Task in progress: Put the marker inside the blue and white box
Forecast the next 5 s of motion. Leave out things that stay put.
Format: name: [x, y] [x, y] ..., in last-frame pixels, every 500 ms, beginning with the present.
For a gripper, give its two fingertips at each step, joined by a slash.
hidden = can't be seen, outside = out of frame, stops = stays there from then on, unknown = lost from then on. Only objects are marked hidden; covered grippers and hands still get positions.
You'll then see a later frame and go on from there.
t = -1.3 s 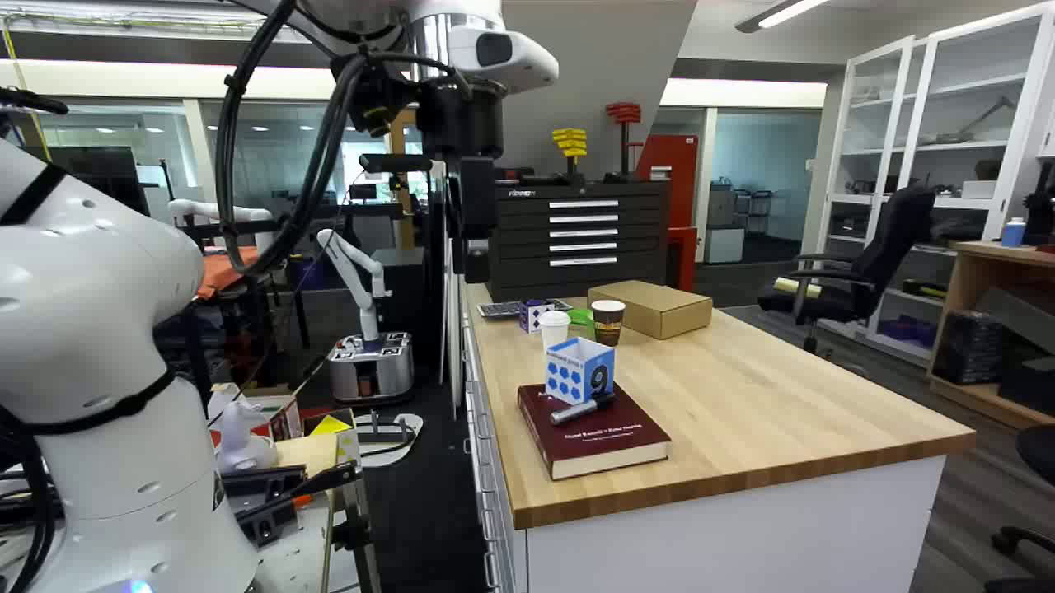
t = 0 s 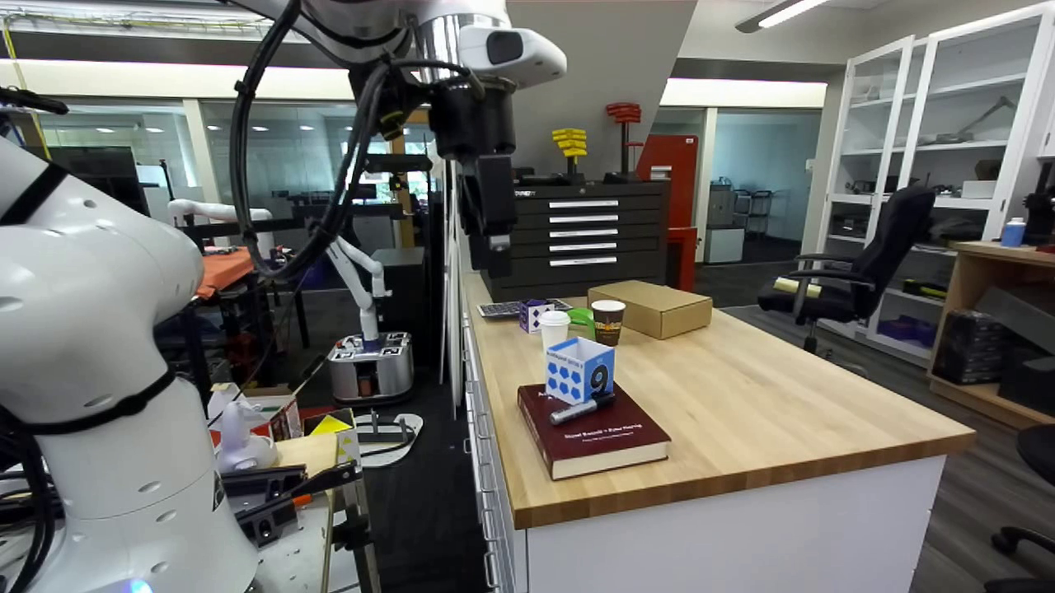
gripper: [502, 277]/[484, 270] [560, 297]/[529, 284] [561, 340]/[527, 323] [559, 355]/[524, 339] [557, 360]/[523, 344] [562, 366]/[528, 349] [563, 384]/[530, 368] [568, 396]/[536, 380] [569, 417]/[538, 398] [571, 424]/[543, 406] [565, 423]/[551, 414]

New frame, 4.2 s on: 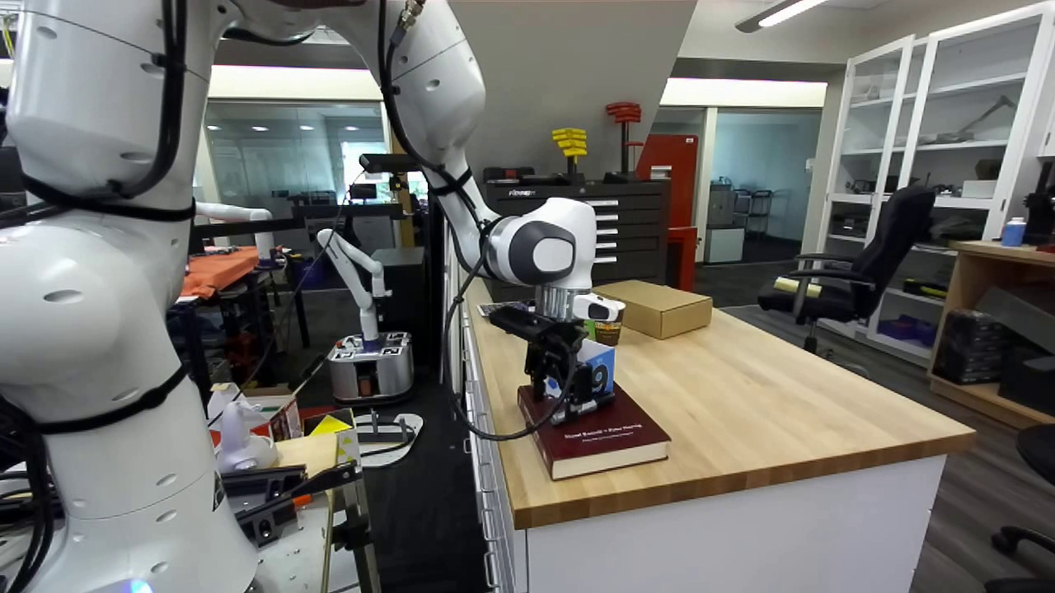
gray and black marker: [582, 409] [583, 408] [585, 407] [598, 399] [602, 371] [588, 334] [574, 307] [568, 304] [572, 316] [571, 329] [576, 355]
gripper: [570, 422]/[539, 403] [569, 424]/[547, 409] [562, 425]/[554, 419] [571, 423]/[563, 418] [582, 391]/[575, 386] [567, 352]/[559, 349] [550, 317]/[540, 318] [559, 305]/[547, 308] [570, 316]/[557, 317] [569, 319]/[557, 319] [569, 332]/[556, 333]

